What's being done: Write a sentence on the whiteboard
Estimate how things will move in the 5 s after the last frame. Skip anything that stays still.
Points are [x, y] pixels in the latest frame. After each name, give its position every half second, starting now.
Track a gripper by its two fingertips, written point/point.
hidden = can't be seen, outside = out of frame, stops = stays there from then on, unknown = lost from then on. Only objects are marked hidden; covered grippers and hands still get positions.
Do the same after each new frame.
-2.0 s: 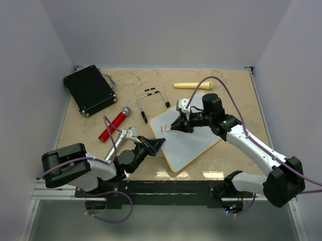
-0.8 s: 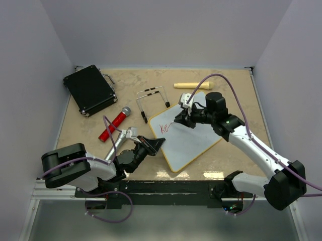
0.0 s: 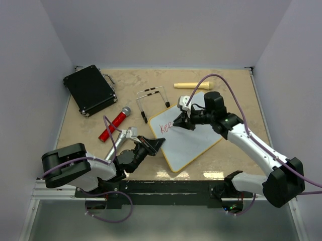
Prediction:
red-ink marker: [179, 124] [180, 121] [181, 119] [181, 119] [181, 119] [181, 118] [182, 116] [183, 117] [186, 116] [188, 114] [190, 116]
robot's right gripper: [174, 123]/[174, 121] [177, 120]/[177, 118] [176, 118]/[177, 116] [177, 120]/[177, 118] [177, 124]/[178, 122] [176, 117]/[176, 116] [178, 114]/[178, 113] [179, 118]/[179, 116] [176, 121]/[177, 119] [184, 114]/[185, 112] [187, 115]/[188, 113]

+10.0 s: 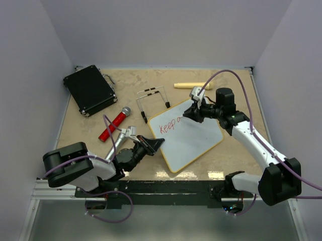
yellow-framed whiteboard: [187, 132] [187, 132] [187, 133] [189, 133] [189, 134] [190, 135] stops
red-ink marker: [188, 114] [188, 119] [189, 118] [192, 113] [195, 115] [196, 117] [197, 117] [198, 116] [197, 116] [196, 118] [196, 119]
robot's right gripper: [184, 114]/[185, 112] [186, 119]/[186, 117] [183, 120]/[183, 118] [190, 112]/[191, 110] [193, 115]/[194, 113] [193, 117]/[194, 115] [194, 114]/[195, 112] [195, 115]/[196, 114] [191, 117]/[192, 115] stops

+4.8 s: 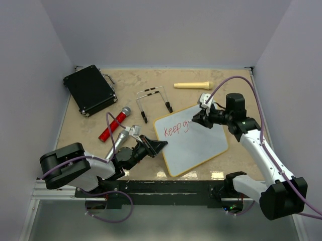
red-ink marker: [196, 119] [196, 118] [197, 117] [197, 118] [197, 119] [200, 117] [202, 115] [202, 114] [201, 114] [201, 117] [201, 117]
robot's right gripper: [193, 119]/[194, 117] [193, 117]/[193, 116] [194, 116]/[195, 114] [194, 119]/[195, 117] [192, 119]/[193, 117] [198, 114]/[199, 113] [198, 114]/[199, 113] [199, 114]/[200, 112] [197, 113]/[198, 112] [197, 118]/[197, 117] [198, 117]/[199, 115]

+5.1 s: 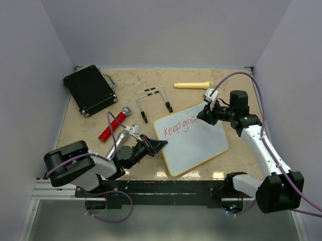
red-ink marker: [201, 116] [202, 115] [202, 117] [203, 114] [205, 112] [205, 111] [205, 110] [204, 110] [205, 111] stops
robot's right gripper: [198, 115]/[199, 114] [198, 114]/[199, 112] [199, 117]/[200, 116] [200, 112]/[201, 110] [202, 111]/[203, 109] [202, 110]/[203, 108] [201, 108]/[202, 107] [201, 109]/[202, 107] [201, 111]/[202, 110] [202, 116]/[203, 114] [204, 110]/[205, 109]

